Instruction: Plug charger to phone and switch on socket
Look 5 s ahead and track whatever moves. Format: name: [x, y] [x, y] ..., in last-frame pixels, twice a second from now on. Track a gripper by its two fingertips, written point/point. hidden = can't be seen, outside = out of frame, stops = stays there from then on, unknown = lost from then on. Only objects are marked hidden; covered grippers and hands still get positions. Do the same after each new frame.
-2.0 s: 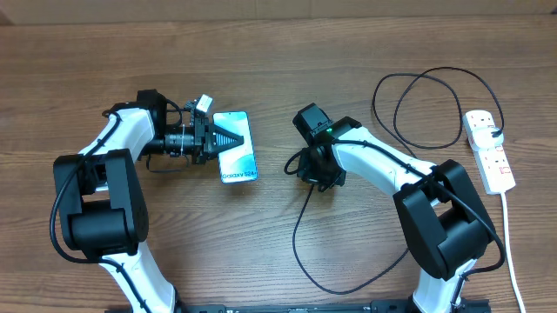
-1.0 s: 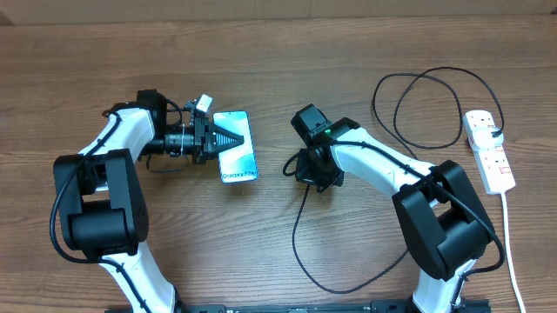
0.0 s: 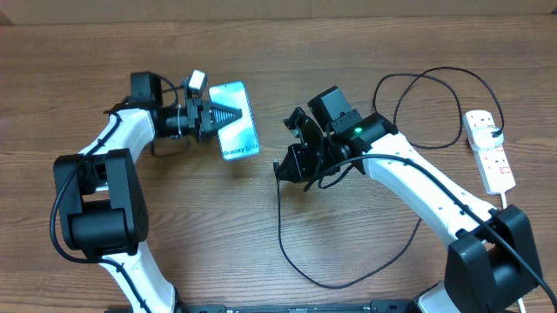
Galaxy S24+ phone: [234, 121] [250, 105] [236, 100] [230, 99] [215, 97] stops
black charger cable plug: [277, 168] [257, 185] [263, 189] [262, 184] [265, 193] [266, 195] [266, 195] [268, 194] [264, 190] [245, 170] [235, 153]
robot's left gripper: [238, 112]/[238, 112] [255, 102]/[255, 102] [243, 98]/[243, 98] [232, 95]/[232, 94] [221, 94]/[221, 94] stops
robot's right gripper: [279, 176]/[279, 176] [261, 194]/[261, 194] [252, 188]/[252, 188] [261, 175]/[276, 173] [260, 183]/[269, 180] [258, 184]/[267, 181] [261, 185]/[269, 183] [268, 183]/[268, 183] [266, 185]/[266, 185] [239, 170]/[239, 170] [237, 156]/[237, 156]

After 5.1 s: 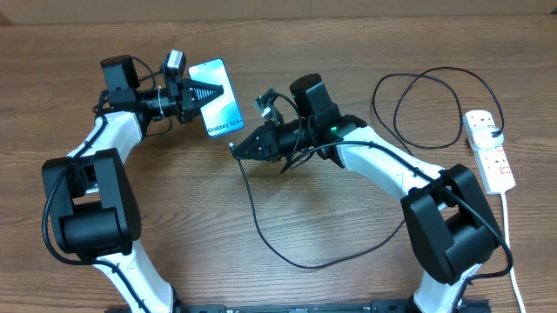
black charger cable plug: [233, 150] [232, 146] [231, 143] [231, 140] stops
robot's right gripper: [237, 153]/[237, 153] [234, 148]/[234, 148] [233, 145]/[233, 145] [235, 143]/[235, 143] [236, 142]/[236, 142] [236, 140]/[236, 140] [235, 136]/[236, 136] [234, 132]/[234, 132] [231, 113]/[251, 120] [251, 136]/[267, 147] [241, 146]/[257, 151]

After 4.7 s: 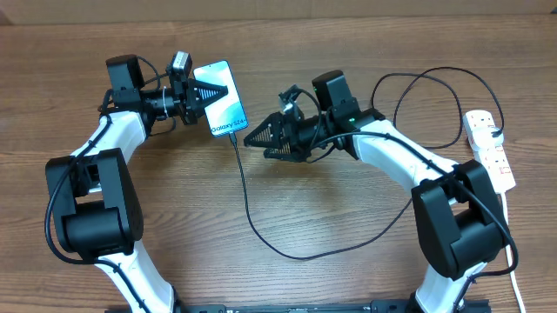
Galaxy S24+ phone: [220, 98] [220, 98] [220, 98] [222, 98] [223, 98] [227, 98] [228, 96] [227, 93] [227, 91] [228, 91] [242, 103]
black charger cable plug: [232, 137] [233, 138] [234, 138] [235, 138] [236, 137] [239, 138] [240, 136] [240, 134] [239, 132] [241, 133] [252, 144]
robot's left gripper: [225, 95]/[225, 95] [225, 95]/[225, 95] [227, 95]/[227, 95] [227, 95]/[227, 95] [227, 95]/[227, 95] [234, 95]/[234, 95] [234, 93]/[234, 93] [235, 90]/[235, 90] [234, 90]/[234, 89] [234, 87]/[234, 87] [245, 94]/[245, 94]
robot's right gripper: [246, 144]/[264, 153] [240, 145]/[255, 150] [237, 139]/[245, 141] [238, 142]/[240, 143] [237, 142]/[241, 143] [239, 142]/[239, 142] [238, 138]/[238, 138] [238, 134]/[238, 134] [238, 133]/[238, 133] [238, 129]/[238, 130] [239, 121]/[259, 128]

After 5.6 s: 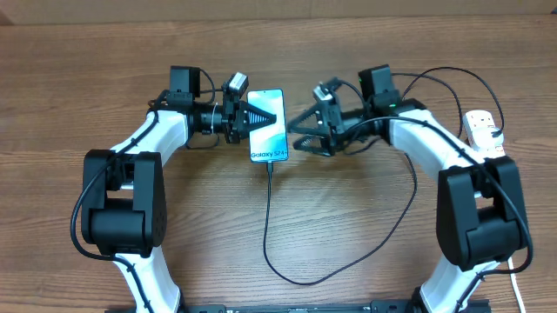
Galaxy S24+ phone: [267, 125] [273, 148] [279, 155] stops
black charger cable plug: [270, 167] [273, 189] [278, 197] stops
robot's left gripper: [272, 123]/[272, 122] [279, 144]/[279, 144] [285, 150]/[285, 150] [285, 151]/[285, 151] [284, 153]/[284, 153] stops
robot's right gripper: [291, 131]/[296, 146] [300, 152]/[311, 163] [302, 158]/[318, 167] [286, 172]/[303, 176] [278, 175]/[295, 177] [278, 175]/[295, 176] [279, 172]/[300, 174] [278, 166]/[302, 171] [279, 167]/[303, 173] [280, 168]/[305, 173] [276, 167]/[297, 174]

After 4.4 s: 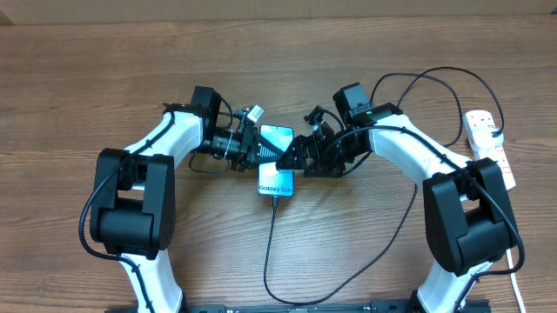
Galaxy S24+ phone: [276, 161] [277, 158] [278, 155] [278, 147] [277, 145] [277, 146] [277, 146] [277, 146] [276, 147] [276, 149] [281, 148]
black charger cable plug: [275, 202] [276, 199] [278, 197] [277, 190] stops
robot's left gripper: [282, 157]/[282, 157] [283, 156]/[283, 156] [285, 150]/[285, 150] [284, 142]/[284, 142] [283, 141]/[283, 141] [283, 141]/[283, 141] [283, 141]/[283, 141] [283, 142]/[283, 142] [282, 142]/[282, 142] [281, 147]/[284, 138] [275, 152]/[286, 139]
robot's right gripper: [280, 168]/[305, 173] [277, 167]/[299, 174] [276, 166]/[283, 170] [279, 161]/[280, 162] [279, 161]/[279, 161] [279, 160]/[279, 160] [279, 160]/[279, 160] [275, 159]/[286, 164] [279, 162]/[281, 162] [280, 163]/[280, 163] [285, 162]/[285, 162]

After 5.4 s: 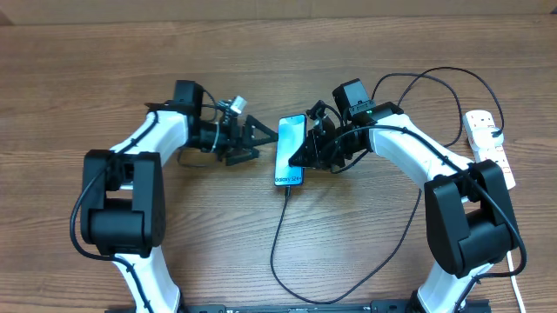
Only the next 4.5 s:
robot's left gripper: [255, 151]/[270, 137] [210, 144]/[224, 124] [188, 148]/[205, 127] [146, 152]/[178, 134] [138, 154]/[171, 137] stops

